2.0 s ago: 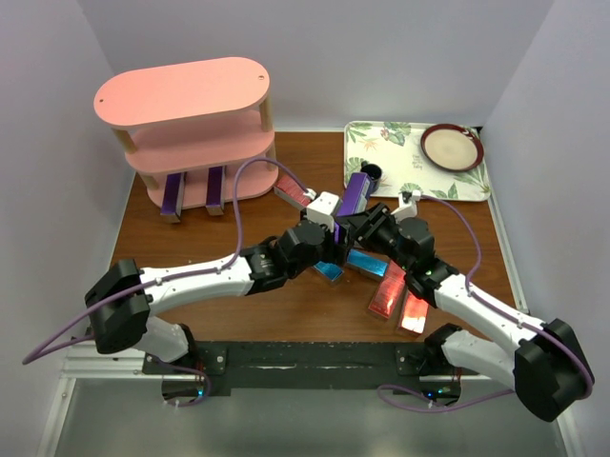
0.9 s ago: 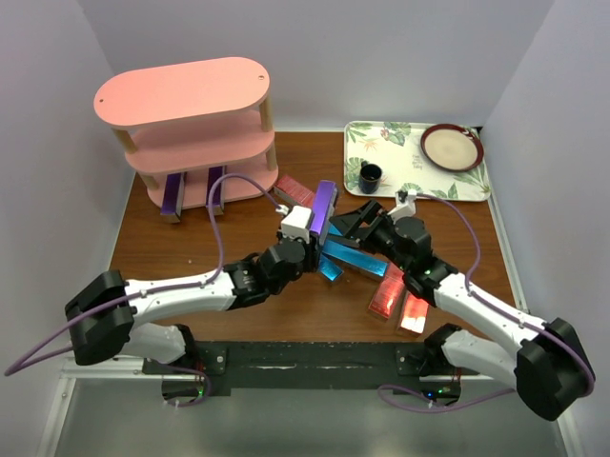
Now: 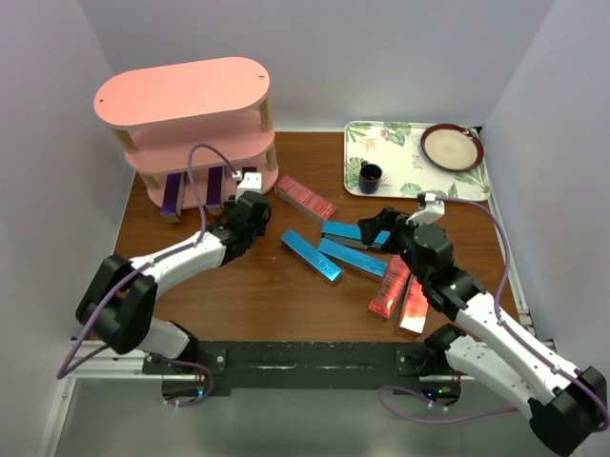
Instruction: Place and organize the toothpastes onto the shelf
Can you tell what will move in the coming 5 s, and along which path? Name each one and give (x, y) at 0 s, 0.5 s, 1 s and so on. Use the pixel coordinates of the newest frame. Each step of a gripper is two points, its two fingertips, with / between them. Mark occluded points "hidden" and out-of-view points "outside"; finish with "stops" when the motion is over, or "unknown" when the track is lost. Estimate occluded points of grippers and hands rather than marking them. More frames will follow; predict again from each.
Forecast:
robot's left gripper: (242, 219)/(256, 219) (246, 198)/(259, 199) (247, 194)/(259, 195) (246, 194)/(258, 194) (243, 193)/(263, 193) (238, 184)/(266, 183) (239, 204)/(270, 206) (254, 225)/(278, 245) (240, 228)/(268, 246) (224, 219)/(256, 233) (266, 227)/(284, 252)
robot's right gripper: (360, 220)/(389, 225) (363, 225)/(393, 227) (362, 227)/(392, 229) (361, 229)/(391, 230) (360, 231)/(390, 231) (360, 235)/(389, 235) (352, 244)/(381, 238) (346, 261)/(373, 251) (333, 278)/(357, 265) (322, 285)/(347, 272) (318, 286)/(343, 274)

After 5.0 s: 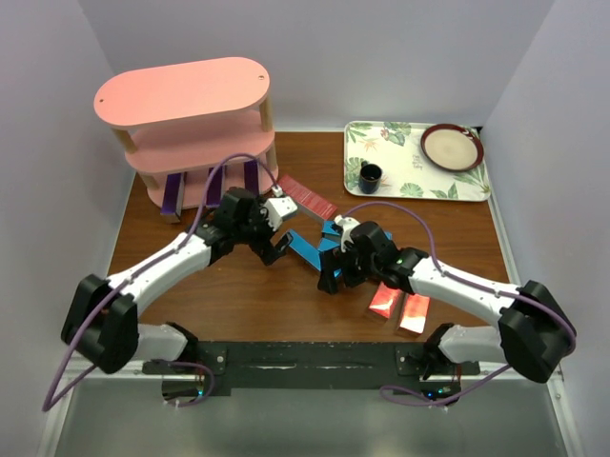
blue toothpaste box: (312, 255) (312, 255) (312, 256) (312, 257) (312, 259) (309, 249) (287, 221) (249, 180) (207, 152) (163, 146) (153, 144)
robot's left gripper: (268, 227)/(285, 253) (287, 217)/(290, 250) (299, 229)/(291, 258) (301, 232)/(292, 259) (295, 245)/(290, 262) (284, 256)/(283, 269) (265, 236)/(272, 248) (231, 203)/(246, 209) (191, 182)/(207, 184) (161, 181)/(177, 179) (153, 172)/(168, 170)
robot's right gripper: (318, 286)/(343, 274) (325, 290)/(349, 278) (332, 293)/(356, 279) (333, 292)/(357, 279) (333, 292)/(357, 278) (333, 290)/(358, 275) (337, 284)/(363, 269) stops

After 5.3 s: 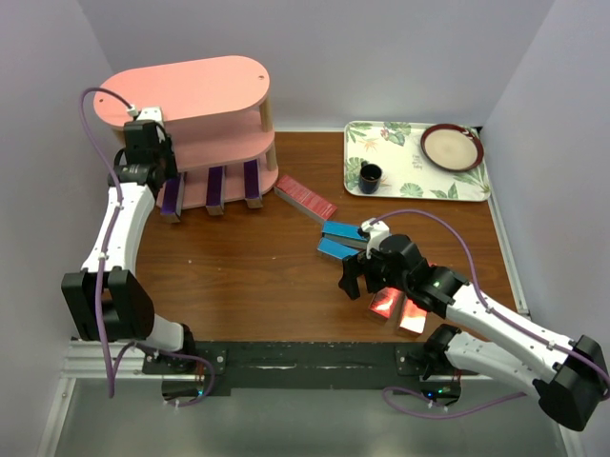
blue toothpaste box: (153, 142) (153, 143) (152, 147) (149, 149) stops
blue toothpaste box: (353, 259) (353, 259) (353, 259) (353, 259) (353, 259) (353, 259) (353, 259) (348, 262) (337, 268) (322, 271) (319, 271)
robot's left gripper: (153, 169)/(168, 167) (146, 166)/(173, 163) (139, 174)/(167, 169) (145, 178)/(161, 175) (134, 181)/(161, 177) (127, 181)/(166, 174) (201, 202)/(235, 216) (210, 204)/(242, 221) (212, 206)/(244, 223) (217, 209)/(248, 225) (265, 250)/(288, 269)
robot's right gripper: (340, 284)/(366, 269) (339, 285)/(365, 270) (339, 285)/(365, 270) (339, 284)/(365, 270) (339, 285)/(366, 270) (342, 277)/(370, 264) (360, 258)/(391, 255) (350, 270)/(377, 262) (327, 294)/(351, 281) (301, 299)/(325, 287) (326, 263)/(356, 255)

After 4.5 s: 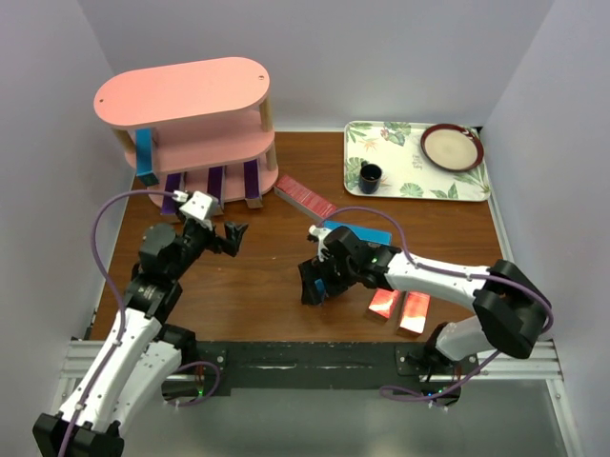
blue toothpaste box: (322, 271) (319, 271) (321, 269) (321, 268) (321, 268) (319, 266) (313, 260) (289, 224) (221, 160) (189, 148) (187, 145)
robot's left gripper: (216, 208)/(247, 224) (261, 247)/(285, 266) (290, 285)/(317, 304) (302, 291)/(325, 304) (301, 294)/(319, 301) (307, 295)/(321, 299) (300, 290)/(314, 295) (276, 258)/(291, 261) (214, 200)/(231, 200) (181, 175)/(198, 174) (177, 168)/(192, 167)
robot's right gripper: (303, 300)/(326, 288) (321, 266)/(351, 257) (367, 251)/(400, 253) (369, 254)/(402, 256) (369, 254)/(402, 255) (369, 256)/(402, 257) stops

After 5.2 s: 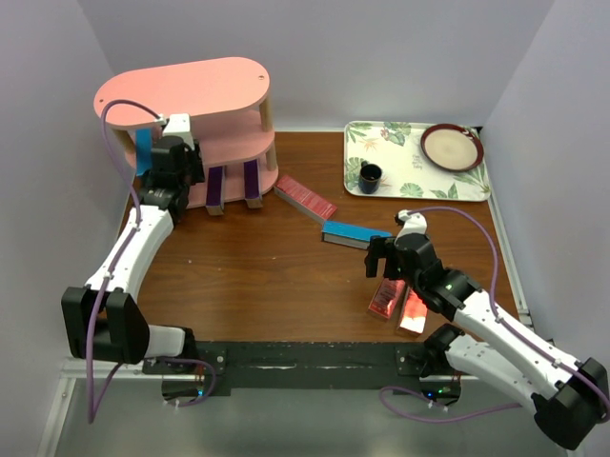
blue toothpaste box: (356, 236) (356, 236) (356, 236) (356, 236) (356, 236) (356, 236) (356, 236) (355, 237) (353, 240) (352, 243) (337, 255)
robot's left gripper: (181, 165)/(196, 165) (182, 167)/(197, 166) (183, 171)/(198, 171) (171, 167)/(204, 166) (166, 171)/(204, 171) (232, 193)/(261, 215) (233, 211)/(261, 231) (230, 210)/(259, 229) (230, 211)/(259, 230) (233, 213)/(261, 232) (252, 223)/(270, 254)
robot's right gripper: (366, 259)/(398, 257) (365, 260)/(397, 257) (364, 260)/(396, 258) (363, 261)/(395, 258) (362, 259)/(394, 256) (358, 256)/(391, 253) (367, 236)/(399, 234) (360, 235)/(388, 227) (349, 250)/(373, 237) (354, 254)/(366, 244) (337, 261)/(345, 251)

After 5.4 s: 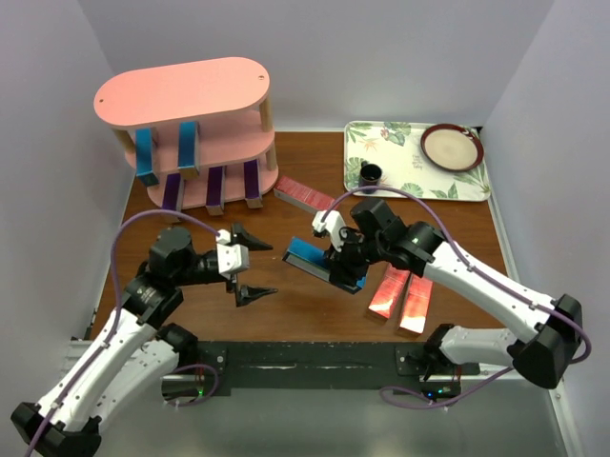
blue toothpaste box: (324, 265) (321, 278) (318, 283) (316, 283) (312, 284) (280, 235) (255, 190) (240, 154) (234, 148) stops
robot's left gripper: (272, 249)/(277, 288) (279, 239)/(285, 276) (290, 259)/(288, 293) (291, 267)/(290, 287) (288, 274)/(287, 289) (260, 236)/(270, 246) (234, 200)/(249, 203) (230, 169)/(246, 168) (228, 159)/(242, 157) (227, 153)/(242, 151) (225, 154)/(246, 152)
robot's right gripper: (331, 278)/(336, 265) (329, 292)/(331, 278) (326, 295)/(328, 281) (323, 295)/(325, 280) (319, 296)/(324, 267) (334, 258)/(360, 230) (360, 238)/(396, 225) stops

